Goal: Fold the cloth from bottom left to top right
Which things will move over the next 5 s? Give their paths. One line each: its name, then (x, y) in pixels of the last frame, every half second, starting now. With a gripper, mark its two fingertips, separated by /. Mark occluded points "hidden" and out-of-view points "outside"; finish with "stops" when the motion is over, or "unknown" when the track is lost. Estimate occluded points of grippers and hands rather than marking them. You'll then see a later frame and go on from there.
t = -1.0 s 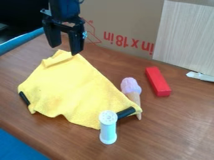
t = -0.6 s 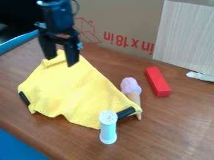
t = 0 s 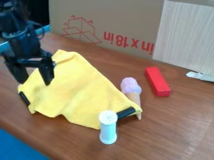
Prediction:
yellow cloth: (74, 91) (74, 91) (74, 91) (74, 91) (73, 91) (72, 92) (71, 93) (78, 92) (88, 94) (96, 88) (105, 81)
black robot gripper: (22, 83)/(48, 85) (18, 101)/(45, 100) (15, 104)/(43, 101) (10, 104)/(38, 101) (9, 103)/(34, 100) (14, 104)/(31, 102) (23, 99)/(28, 99) (35, 79)/(41, 80) (65, 70)/(70, 69) (93, 63)/(97, 62) (117, 56)/(122, 55)

